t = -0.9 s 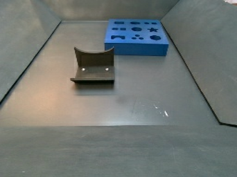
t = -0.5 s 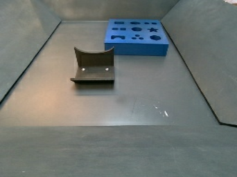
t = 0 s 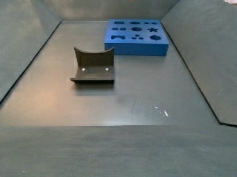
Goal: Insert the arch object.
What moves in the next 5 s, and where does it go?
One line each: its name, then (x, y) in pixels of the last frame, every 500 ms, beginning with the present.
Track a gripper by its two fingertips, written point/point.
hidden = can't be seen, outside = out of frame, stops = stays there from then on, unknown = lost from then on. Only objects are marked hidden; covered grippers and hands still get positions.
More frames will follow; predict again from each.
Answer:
orange arch peg: hidden (134, 0) (129, 1) (126, 6) (116, 18) (115, 20) (119, 20) (117, 22) (117, 23) (117, 23) (117, 32)
robot gripper: outside outside outside (126, 1)/(126, 0) (116, 16)/(116, 14) (115, 18)/(115, 15) (119, 18)/(119, 16) (117, 20)/(117, 17) (117, 20)/(117, 18) (118, 21)/(118, 19) (117, 29)/(117, 27)

